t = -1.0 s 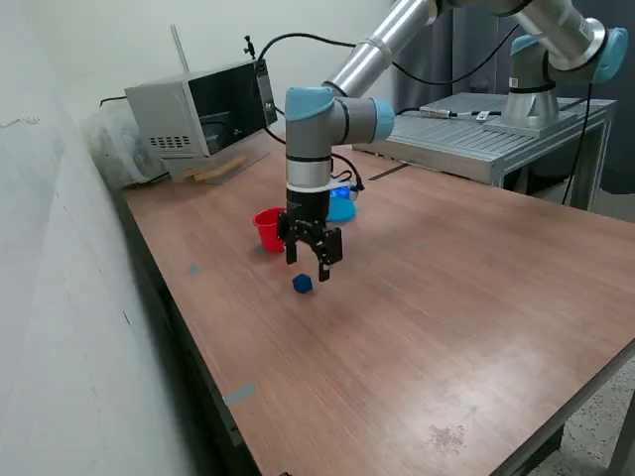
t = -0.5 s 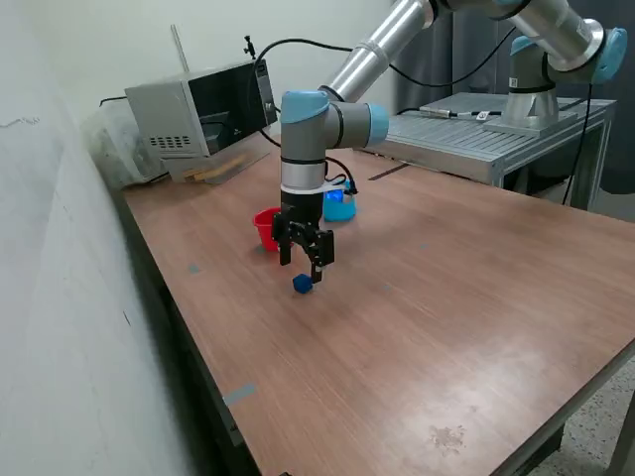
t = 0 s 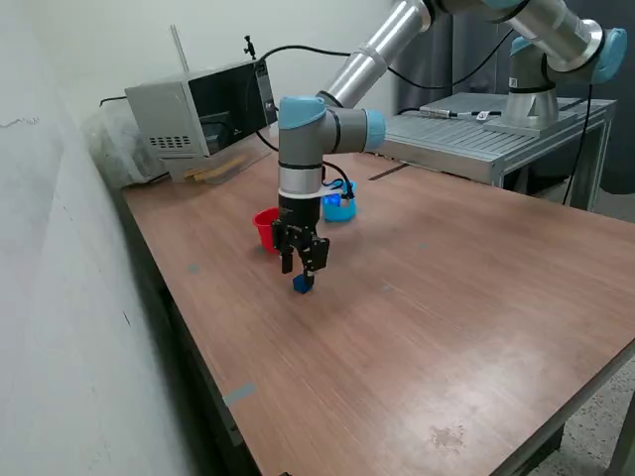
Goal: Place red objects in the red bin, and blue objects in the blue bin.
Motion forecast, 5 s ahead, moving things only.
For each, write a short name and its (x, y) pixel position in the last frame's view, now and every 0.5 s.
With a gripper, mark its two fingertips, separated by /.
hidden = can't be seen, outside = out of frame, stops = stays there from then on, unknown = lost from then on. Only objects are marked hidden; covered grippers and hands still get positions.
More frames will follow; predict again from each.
small blue cube: (303, 284) (299, 281) (295, 219) (292, 142) (316, 144) (338, 152) (339, 169) (331, 175) hidden hidden hidden
gripper: (292, 276)/(304, 283) (298, 282)/(298, 282) (295, 245)/(295, 245) (292, 144)/(292, 144) (313, 137)/(313, 137) (339, 153)/(339, 153) (340, 169)/(340, 169) (331, 177)/(331, 177) (329, 178)/(329, 178) (320, 162)/(337, 171) (350, 85)/(373, 90)

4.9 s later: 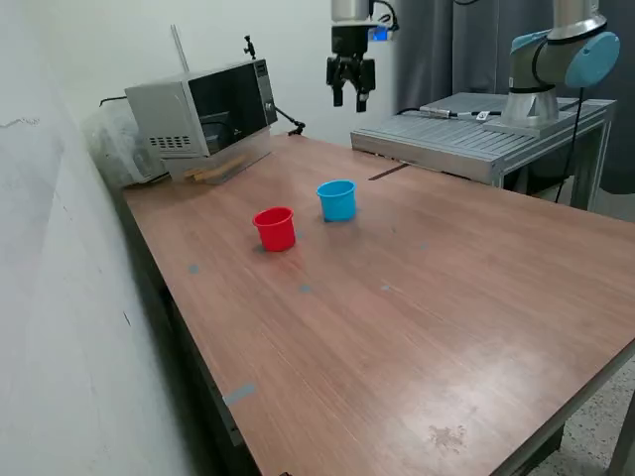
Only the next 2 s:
gripper: (340, 105)/(361, 111) (393, 28)/(422, 28) (422, 9)/(454, 7) stops

